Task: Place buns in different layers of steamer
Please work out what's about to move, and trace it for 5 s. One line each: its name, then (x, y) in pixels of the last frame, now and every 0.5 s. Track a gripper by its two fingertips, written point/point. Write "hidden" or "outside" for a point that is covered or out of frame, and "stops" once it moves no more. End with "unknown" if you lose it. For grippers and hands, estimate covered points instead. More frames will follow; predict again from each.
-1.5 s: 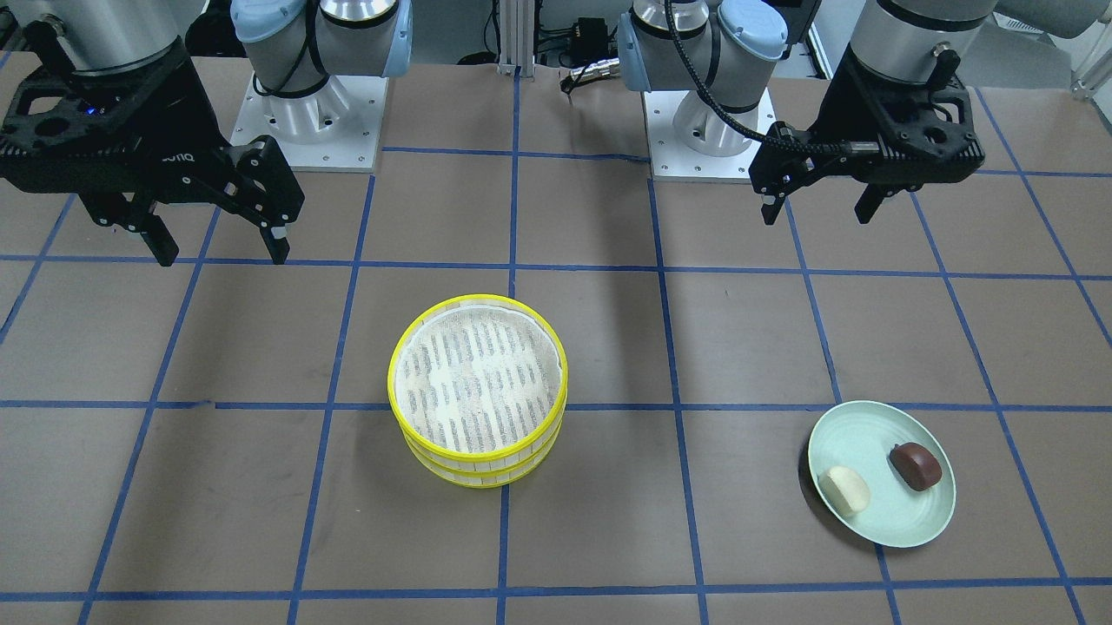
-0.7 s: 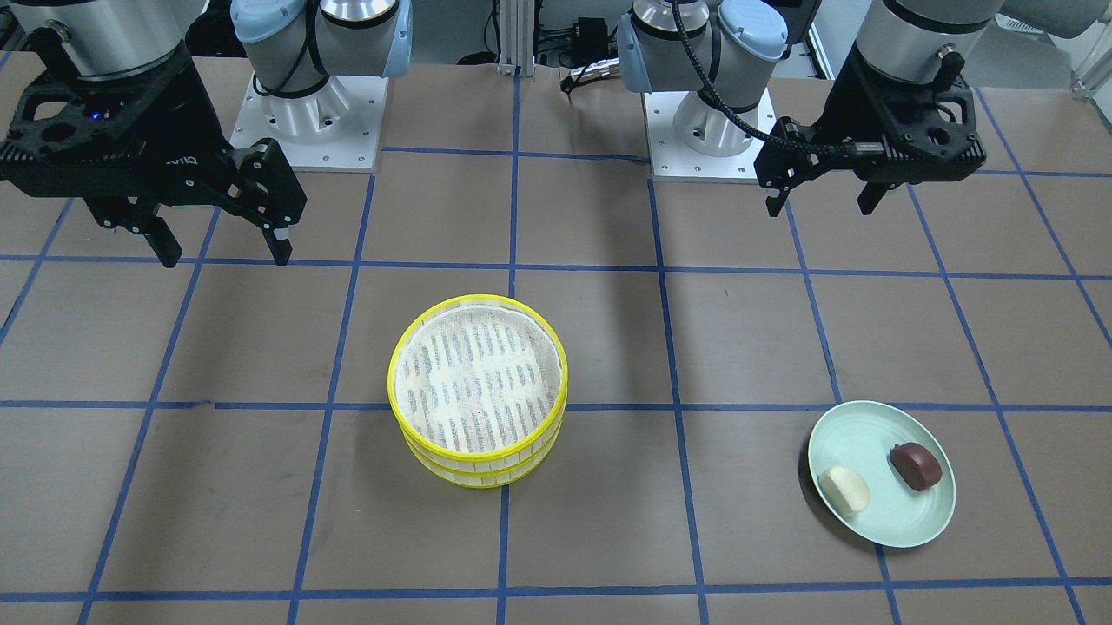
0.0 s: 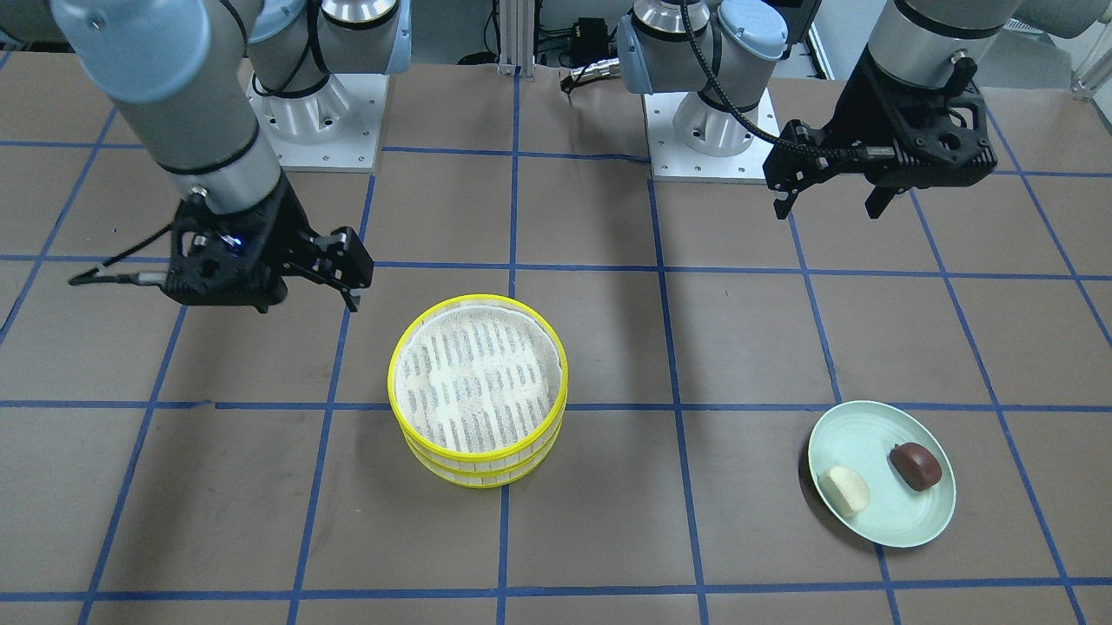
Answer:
yellow-rimmed steamer layer: (478, 380) (478, 380) (478, 380) (422, 366) (309, 337) (196, 308) (176, 298) (159, 288) stops
white bun: (846, 490) (846, 490) (846, 490) (846, 490) (846, 490) (846, 490) (846, 490) (846, 490) (841, 488) (831, 485) (723, 463)
robot's left gripper: (869, 216)/(786, 217) (880, 218)/(798, 218) (890, 281)/(813, 286) (896, 366)/(828, 375) (894, 431)/(836, 449) (880, 452)/(828, 472) (874, 466)/(829, 485) (870, 475)/(832, 492) (862, 484)/(853, 488) (855, 480)/(848, 483) (695, 450)/(689, 451)
robot's right gripper: (365, 313)/(285, 313) (414, 359)/(350, 357) (403, 371)/(382, 371) (387, 360)/(380, 359) (282, 308)/(274, 307) (95, 295)/(87, 295) (41, 283)/(33, 283) (46, 280)/(38, 280) stops

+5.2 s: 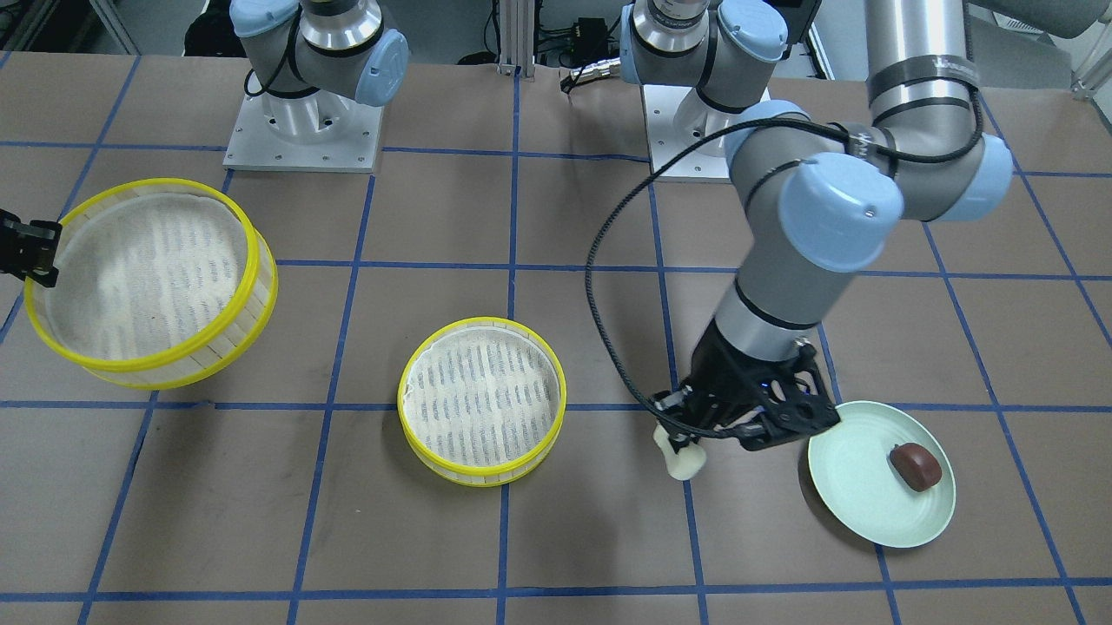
yellow-rimmed steamer layer: (153, 283) (154, 283) (155, 284) (171, 289) (241, 311) (311, 332) (384, 355) (468, 385) (474, 384) stops
white bun: (679, 455) (570, 410) (506, 381) (526, 384) hidden hidden hidden hidden hidden hidden hidden
robot's left gripper: (640, 434)/(635, 435) (520, 388)/(514, 388) (504, 371)/(492, 370) (541, 372)/(477, 366) (539, 369)/(469, 362) (649, 393)/(577, 395) (860, 404)/(792, 419) (924, 407)/(867, 430) (921, 442)/(871, 470) (934, 449)/(884, 478) (946, 450)/(896, 480)
robot's right gripper: (52, 277)/(44, 277) (52, 277)/(44, 277) (56, 277)/(48, 277) (57, 279)/(49, 279) (62, 285)/(54, 285) (124, 304)/(117, 304) (301, 347)/(293, 347) (391, 377)/(384, 377) stops

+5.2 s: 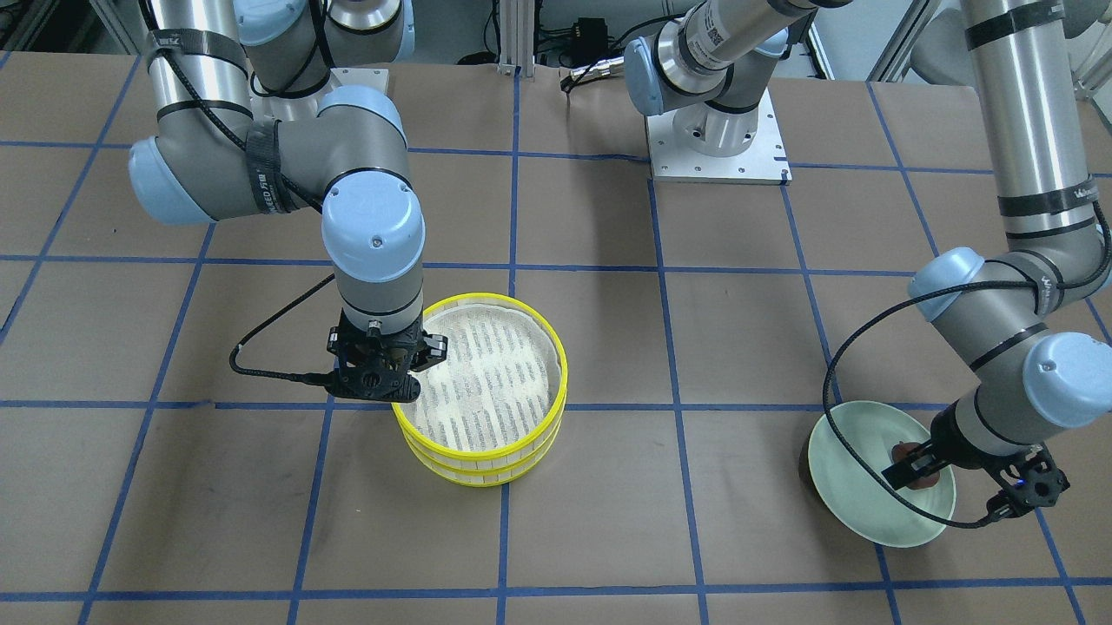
brown bun: (916, 465) (909, 471) (902, 476) (826, 463) (679, 430) (532, 397) (513, 374) (480, 361) (421, 370) stops
robot's left gripper: (941, 450)/(892, 480) (926, 457)/(890, 478) (907, 471)/(898, 476) (832, 476)/(826, 478) (685, 442)/(679, 446) (534, 394)/(528, 396) (492, 366)/(471, 371) (508, 348)/(450, 363) (521, 350)/(457, 363) (668, 366)/(594, 371) (815, 315)/(733, 320)
robot's right gripper: (395, 371)/(388, 370) (408, 365)/(367, 361) (400, 268)/(313, 261) (355, 247)/(261, 242) (288, 254)/(189, 257) (284, 255)/(184, 258) (280, 263)/(179, 264) stops

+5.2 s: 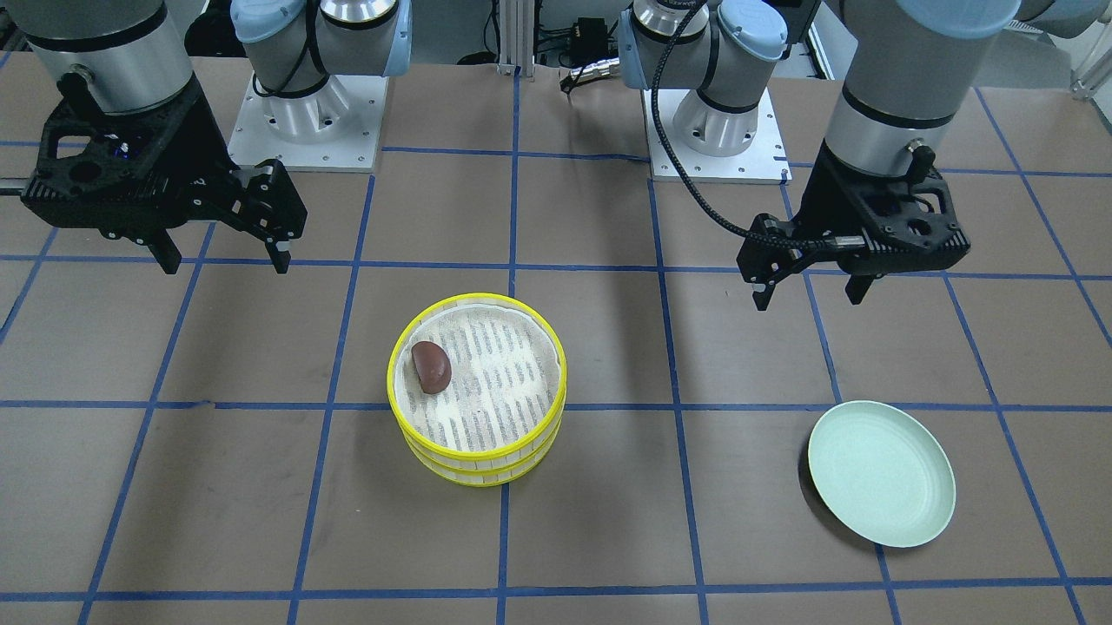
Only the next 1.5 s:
robot's left gripper: (844, 300)/(759, 305) (864, 249)/(776, 248) (834, 232)/(748, 225) (823, 225)/(738, 217)

